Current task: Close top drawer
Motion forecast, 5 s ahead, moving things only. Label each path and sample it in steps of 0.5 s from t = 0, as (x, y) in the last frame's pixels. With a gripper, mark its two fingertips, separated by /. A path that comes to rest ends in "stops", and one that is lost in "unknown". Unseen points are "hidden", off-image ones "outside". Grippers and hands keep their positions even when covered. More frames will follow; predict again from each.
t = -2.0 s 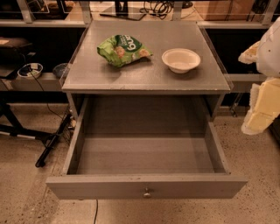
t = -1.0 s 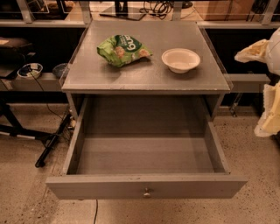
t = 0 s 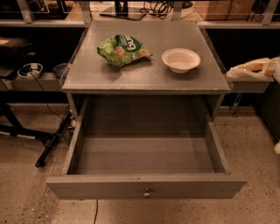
robot gripper with yellow fingers: (227, 74)/(276, 150) (246, 81)/(278, 165) (270, 87)/(274, 178) (271, 93)/(263, 177) (267, 98)/(259, 171) (258, 122)/(255, 150) (251, 140)/(251, 143) (242, 151)/(241, 155) (234, 159)/(233, 163) (231, 164)/(230, 168) (231, 165)/(230, 170)

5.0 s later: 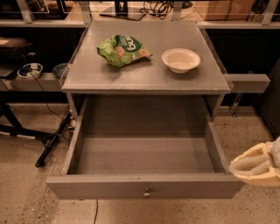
robot gripper with yellow fingers: (231, 165)/(230, 170) (226, 175)/(225, 179) (222, 181)/(221, 185) (220, 184)/(219, 188) (218, 185)/(217, 189) (215, 188)/(215, 192) (213, 192)/(213, 196) (210, 193)/(210, 197) (206, 193)/(206, 197) (205, 192)/(205, 196) (203, 187)/(203, 191)

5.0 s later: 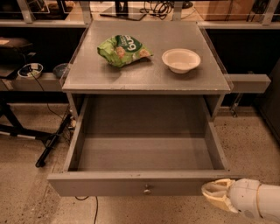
gray top drawer: (146, 142) (146, 136) (146, 132) (145, 126) (145, 122) (145, 121) (145, 120) (145, 116) (145, 113) (145, 110) (145, 108)
robot gripper with yellow fingers: (203, 187)/(203, 191) (200, 178)/(199, 182) (196, 170)/(196, 174) (192, 161)/(192, 165) (188, 154)/(188, 157) (186, 152)/(185, 156) (183, 150)/(183, 154) (179, 145)/(179, 149) (177, 141)/(177, 144) (175, 136)/(174, 140) (174, 133)/(173, 137)

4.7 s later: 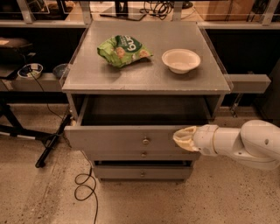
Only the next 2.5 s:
gray top drawer: (145, 109) (145, 108) (145, 106) (145, 102) (145, 98) (145, 97)
robot gripper with yellow fingers: (174, 135)/(174, 138) (173, 133)/(173, 136) (173, 131)/(173, 134) (172, 124)/(172, 127) (172, 117)/(172, 121) (173, 114)/(172, 117)

